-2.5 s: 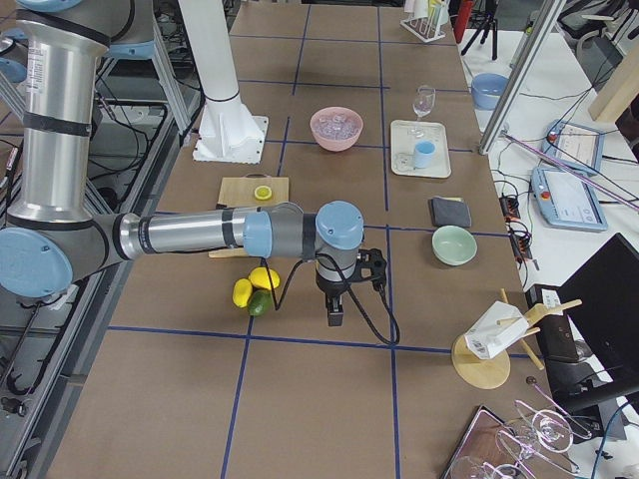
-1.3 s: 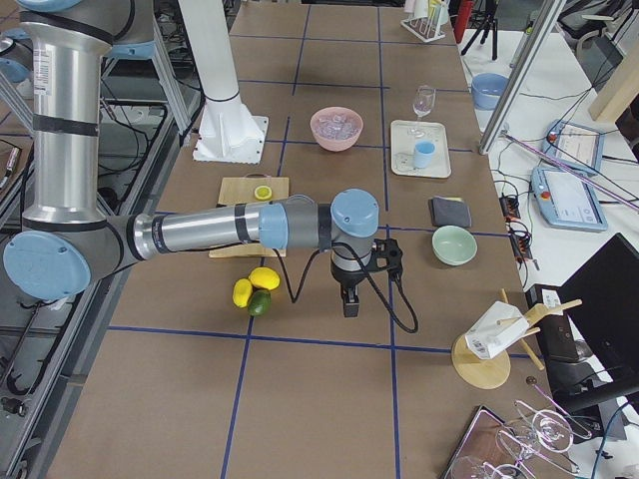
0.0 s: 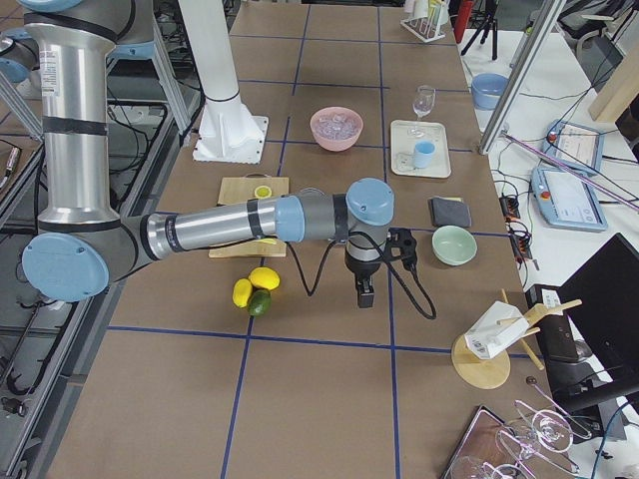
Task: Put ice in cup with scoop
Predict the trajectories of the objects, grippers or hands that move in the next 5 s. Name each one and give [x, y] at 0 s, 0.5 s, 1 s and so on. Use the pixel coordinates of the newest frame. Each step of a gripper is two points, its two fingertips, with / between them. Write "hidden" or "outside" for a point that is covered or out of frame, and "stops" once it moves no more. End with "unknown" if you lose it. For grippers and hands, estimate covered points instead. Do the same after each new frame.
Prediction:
robot's left gripper: outside [385, 29]/[366, 28] [373, 70]/[353, 69] [357, 102]/[335, 101] [350, 114]/[330, 113] [348, 118]/[328, 118] stops
robot's right gripper: [358, 269]/[363, 303] [360, 268]/[365, 301] [360, 268]/[366, 301] [360, 268]/[365, 301] [360, 268]/[365, 301] [360, 266]/[365, 299] [357, 243]/[362, 274] [347, 212]/[351, 240] [335, 202]/[336, 226] [313, 208]/[313, 230] [303, 219]/[301, 239]

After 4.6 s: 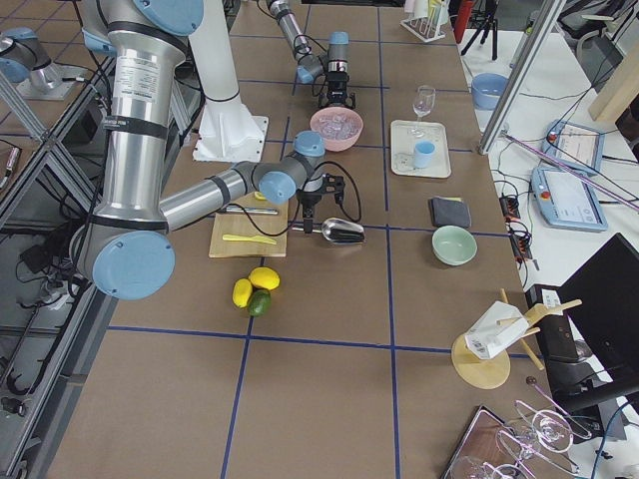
metal scoop: [336, 231] [336, 231] [340, 223] [343, 214] [346, 204] [344, 186] [342, 167] [337, 150] [330, 134] [323, 118] [319, 119]
robot's right gripper: [308, 211]/[307, 232] [303, 221]/[301, 241] [303, 228]/[302, 240] [307, 226]/[306, 231] [312, 211]/[313, 216] [315, 201]/[318, 205] [317, 192]/[321, 195] [315, 166]/[319, 169] [306, 139]/[310, 141] [303, 123]/[307, 124] [302, 117]/[306, 118]

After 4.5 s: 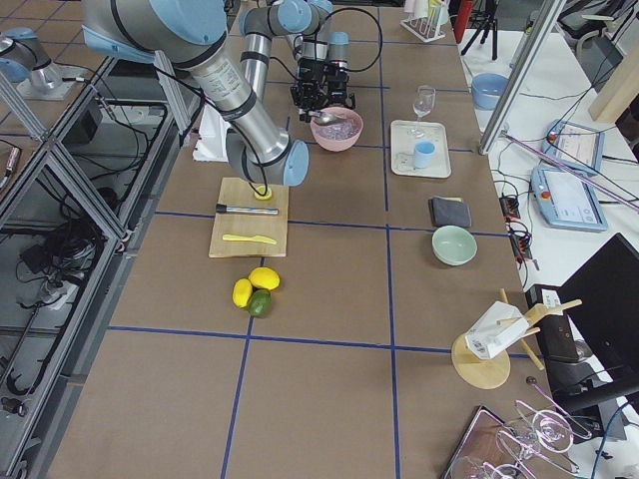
metal scoop: [323, 118] [319, 119] [315, 121] [315, 122] [321, 123] [326, 124] [331, 124] stops
robot's right gripper: [303, 123]/[307, 125] [302, 117]/[306, 118] [295, 119]/[300, 120] [296, 122]/[301, 123] [303, 127]/[307, 128] [306, 131]/[310, 132] [308, 135]/[312, 136] [308, 142]/[313, 143] [308, 148]/[313, 149] [307, 150]/[311, 152] [307, 145]/[311, 147]

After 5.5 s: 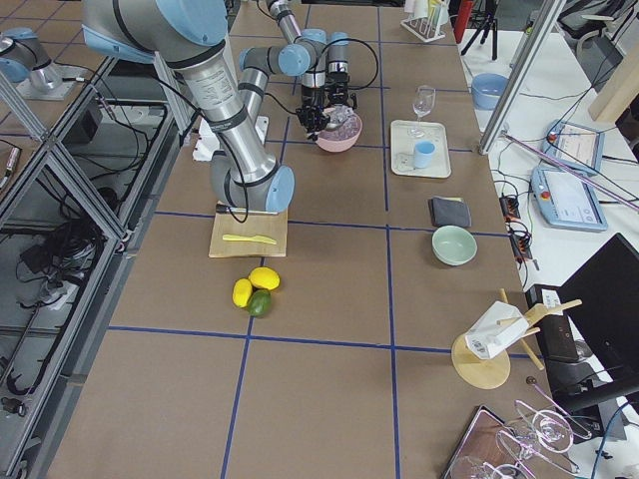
metal scoop: [333, 119] [345, 113] [363, 121] [382, 132] [400, 142] [408, 148] [410, 144] stops
clear ice cubes: [339, 114] [352, 108] [370, 117] [388, 127] [406, 138] [414, 144] [419, 141] [421, 142] [423, 144] stops
robot's right gripper: [310, 139]/[314, 141] [320, 134]/[324, 136] [337, 136]/[341, 138] [356, 146]/[360, 148] [372, 156]/[376, 159] [376, 162]/[380, 165] [381, 154]/[386, 156] [382, 151]/[387, 154] [385, 150]/[390, 152] stops

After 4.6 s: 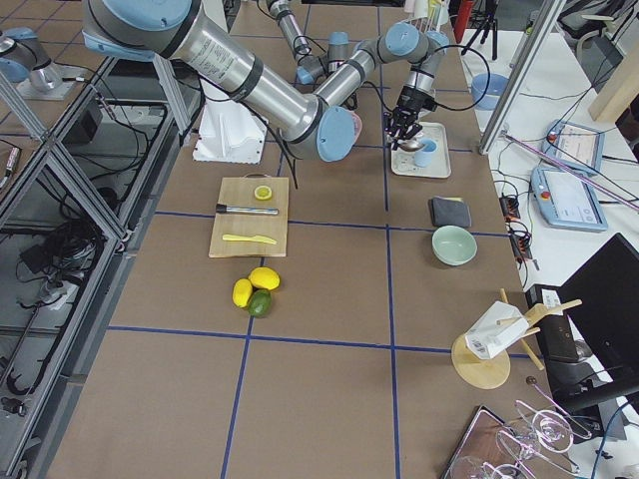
metal scoop: [410, 143] [410, 140] [417, 130] [409, 137] [396, 152] [379, 172] [358, 209] [346, 226] [337, 232] [336, 234] [344, 234]
robot's right gripper: [388, 148]/[393, 151] [388, 146]/[393, 149] [392, 136]/[396, 139] [390, 128]/[394, 132] [366, 140]/[368, 144] [337, 173]/[337, 178] [314, 215]/[314, 221] [305, 232]/[304, 237] [298, 233]/[298, 238] [297, 235]/[297, 242] [314, 215]/[314, 236]

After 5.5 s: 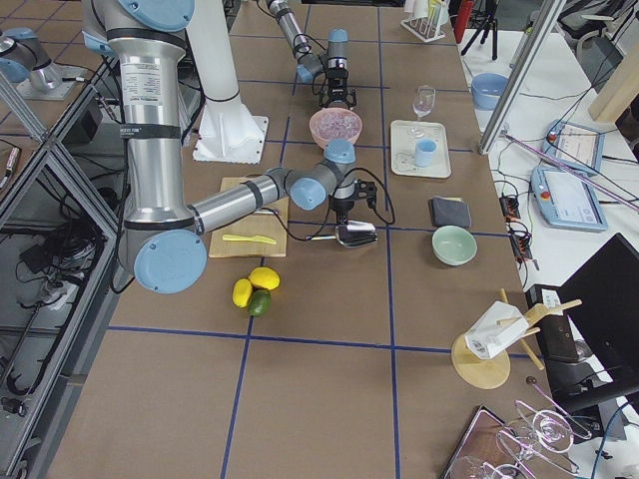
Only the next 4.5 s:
robot's left gripper: [350, 117]/[329, 118] [350, 117]/[329, 118] [351, 116]/[330, 117] [367, 101]/[346, 103] [392, 71]/[373, 78] [411, 19]/[397, 29] outside/[386, 0] outside/[364, 2] outside/[361, 1] outside
robot's right gripper: [349, 225]/[351, 246] [365, 233]/[368, 257] [372, 262]/[378, 292] [348, 290]/[354, 323] [332, 291]/[337, 324] [335, 286]/[340, 319] [337, 284]/[341, 318] [332, 290]/[335, 324] stops

